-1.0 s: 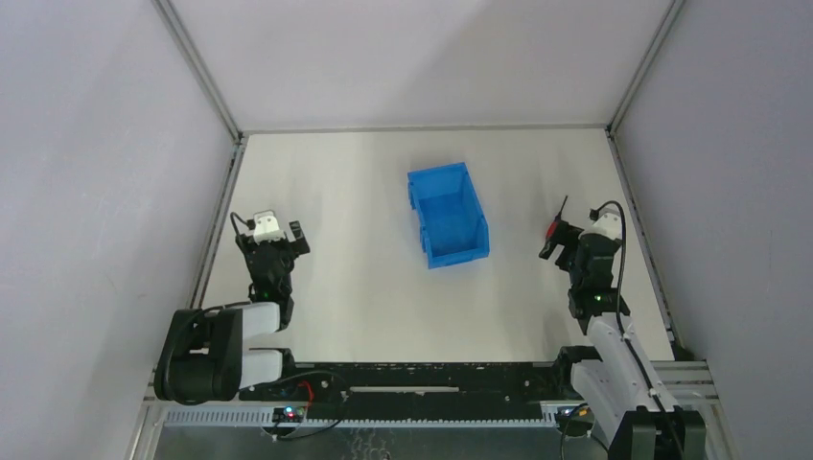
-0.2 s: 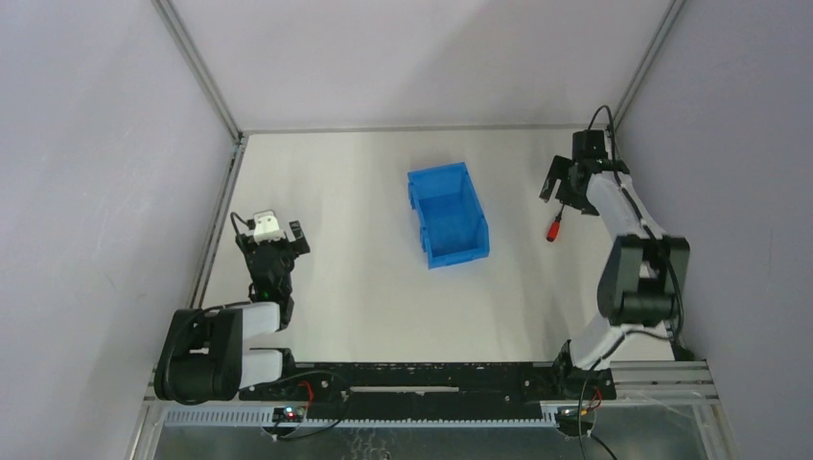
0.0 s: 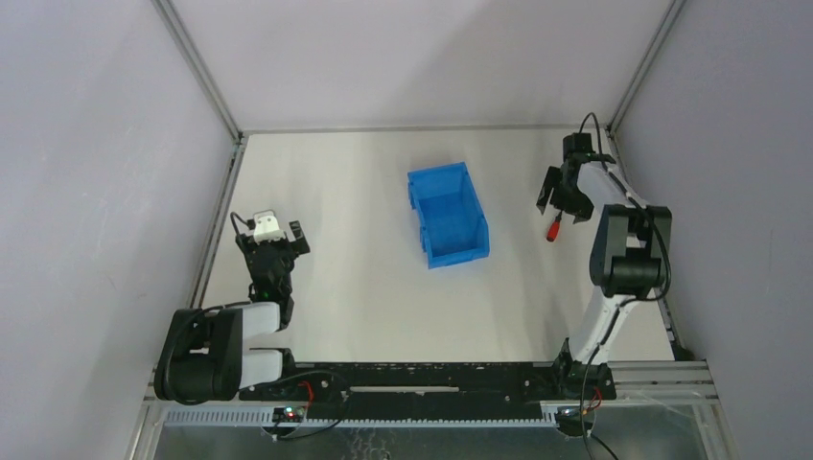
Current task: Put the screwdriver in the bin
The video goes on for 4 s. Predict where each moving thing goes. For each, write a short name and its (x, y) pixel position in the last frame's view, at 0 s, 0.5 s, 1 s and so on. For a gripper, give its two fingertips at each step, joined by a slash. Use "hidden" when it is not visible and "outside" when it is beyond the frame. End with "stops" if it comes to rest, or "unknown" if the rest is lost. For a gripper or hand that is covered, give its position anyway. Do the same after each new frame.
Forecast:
red-handled screwdriver: (556, 221) (557, 219) (564, 189) (487, 189) (457, 223) stops
right gripper: (540, 211)/(573, 221) (549, 220)/(562, 224) (556, 195)/(566, 198) (484, 197)/(493, 195) (457, 232)/(467, 228) (448, 237)/(466, 230) (459, 204)/(480, 201) (515, 183)/(536, 185) (563, 173)/(583, 179)

